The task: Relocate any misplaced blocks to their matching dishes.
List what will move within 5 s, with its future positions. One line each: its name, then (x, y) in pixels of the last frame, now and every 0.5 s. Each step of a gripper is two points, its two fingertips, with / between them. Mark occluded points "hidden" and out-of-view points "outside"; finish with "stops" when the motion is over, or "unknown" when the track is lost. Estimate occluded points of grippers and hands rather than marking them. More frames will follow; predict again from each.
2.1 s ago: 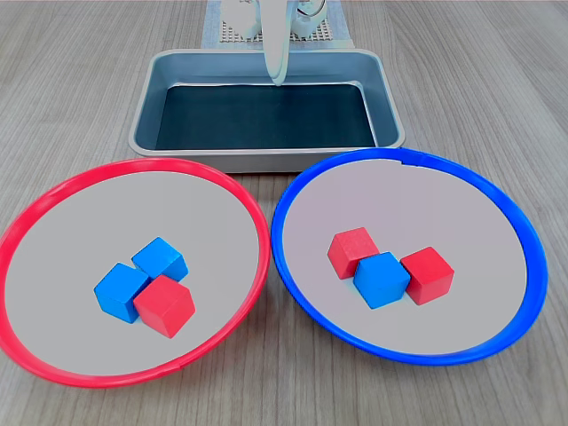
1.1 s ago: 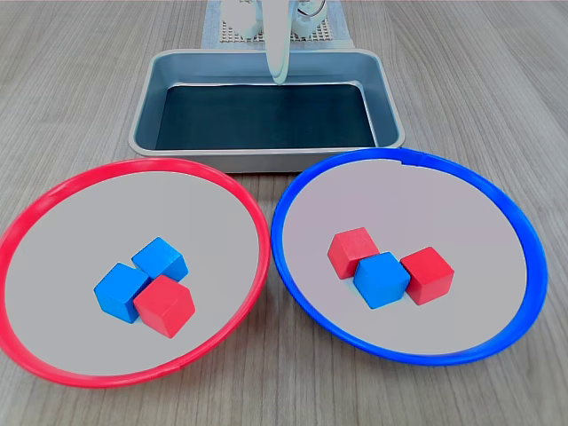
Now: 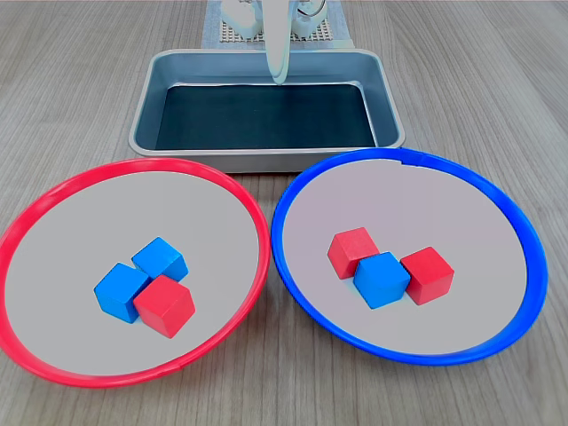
blue cube: (160, 261) (160, 261) (160, 261) (160, 261) (160, 261) (160, 261) (153, 259) (144, 256) (138, 253) (146, 251) (146, 251)
white robot gripper: (280, 83)/(276, 75) (278, 67)/(276, 58) (274, 53)/(277, 45) (252, 92)/(268, 89) (199, 150)/(234, 152) (146, 207)/(200, 215) (128, 229)/(183, 242) (120, 242)/(171, 262) (114, 251)/(163, 276) (122, 248)/(172, 273) (127, 240)/(185, 273)

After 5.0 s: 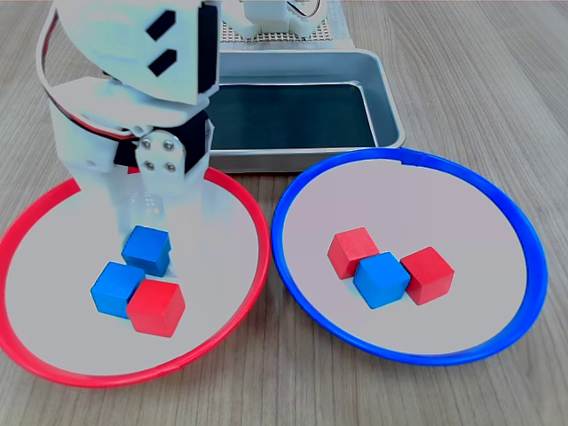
blue cube: (146, 251) (165, 239) (273, 216) (380, 193) (401, 206) (399, 228) (398, 246) (398, 246) (398, 246) (397, 241) (397, 239)
red cube: (353, 253) (353, 253) (353, 253) (353, 253) (353, 253) (353, 253) (353, 253) (353, 253) (353, 253) (351, 243) (349, 240)
blue cube: (382, 280) (382, 280) (382, 280) (382, 280) (382, 280) (382, 281) (382, 281) (382, 281) (382, 281) (375, 271) (370, 268)
white robot gripper: (127, 240)/(185, 273) (145, 231)/(199, 264) (250, 219)/(304, 239) (355, 207)/(409, 214) (388, 230)/(444, 228) (403, 261)/(462, 251) (415, 288)/(477, 271) (411, 299)/(474, 274) (387, 300)/(453, 263) (399, 296)/(457, 268) (401, 297)/(452, 266)

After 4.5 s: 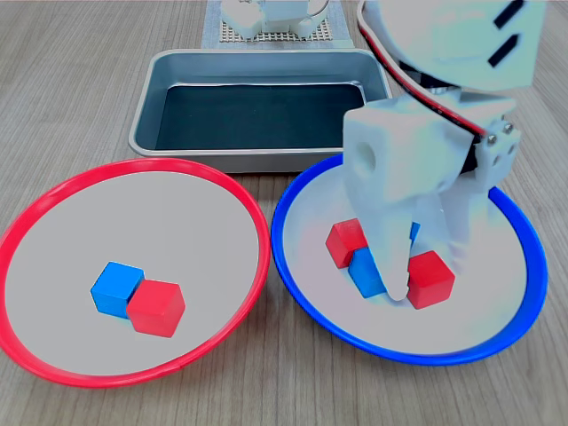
red cube: (428, 280) (427, 281) (429, 281) (417, 265) (317, 215) (225, 214) (197, 254) (193, 266) stops
white robot gripper: (399, 296)/(457, 268) (401, 297)/(452, 266) (405, 297)/(450, 264) (390, 283)/(440, 254) (288, 228)/(348, 230) (200, 216)/(253, 244) (172, 240)/(220, 271) (134, 231)/(208, 267) (118, 208)/(163, 231) (116, 217)/(117, 249) (117, 236)/(81, 282)

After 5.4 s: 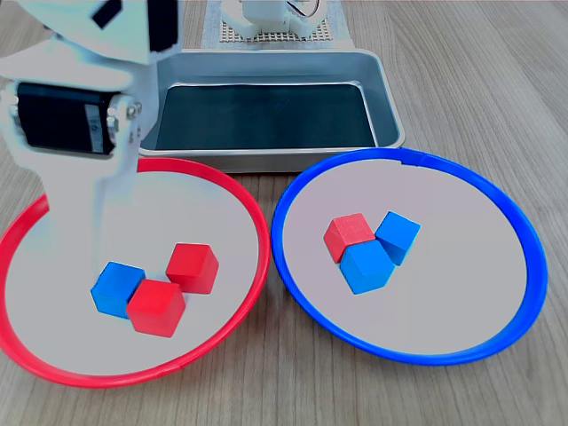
blue cube: (117, 289) (117, 289) (120, 289) (122, 288) (120, 291) (128, 278) (249, 283) (370, 288) (457, 292) (406, 292) (406, 292)
white robot gripper: (115, 248)/(78, 302) (114, 264)/(66, 327) (125, 267)/(85, 322) (131, 268)/(98, 318) (131, 270)/(92, 319) (138, 257)/(104, 305) (243, 273)/(247, 310) (348, 289)/(391, 314) (422, 306)/(501, 321) (371, 327)/(476, 339) (357, 294)/(469, 289)

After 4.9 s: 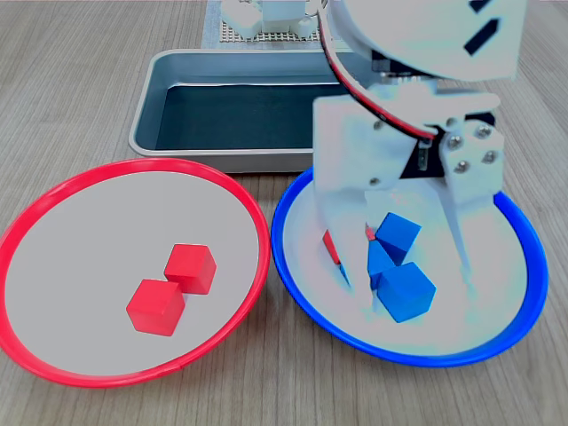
red cube: (349, 238) (349, 238) (349, 238) (349, 238) (349, 238) (349, 238) (347, 239) (341, 243) (337, 245) (278, 223) (180, 185)
white robot gripper: (366, 307)/(484, 304) (322, 244)/(409, 233) (334, 215)/(404, 196) (331, 203)/(391, 181) (310, 215)/(369, 196) (303, 222)/(362, 203) (308, 231)/(363, 209) (312, 249)/(360, 222) (315, 262)/(358, 231) (255, 238)/(303, 219) (155, 196)/(211, 198)

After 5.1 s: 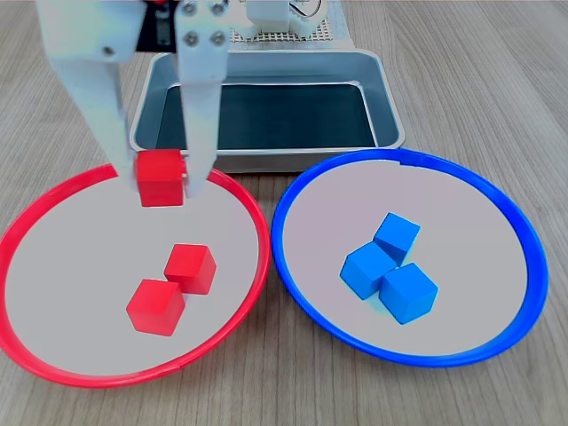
red cube: (161, 178) (138, 229) (121, 267) (119, 276) stops
white robot gripper: (135, 187)/(193, 193) (111, 232)/(169, 244) (85, 264)/(155, 277) (108, 246)/(175, 255) (213, 214)/(260, 219) (303, 178)/(330, 176) (296, 105)/(310, 98) (289, 33)/(290, 19) (279, 48)/(274, 37) (273, 78)/(268, 69) (270, 83)/(264, 74)

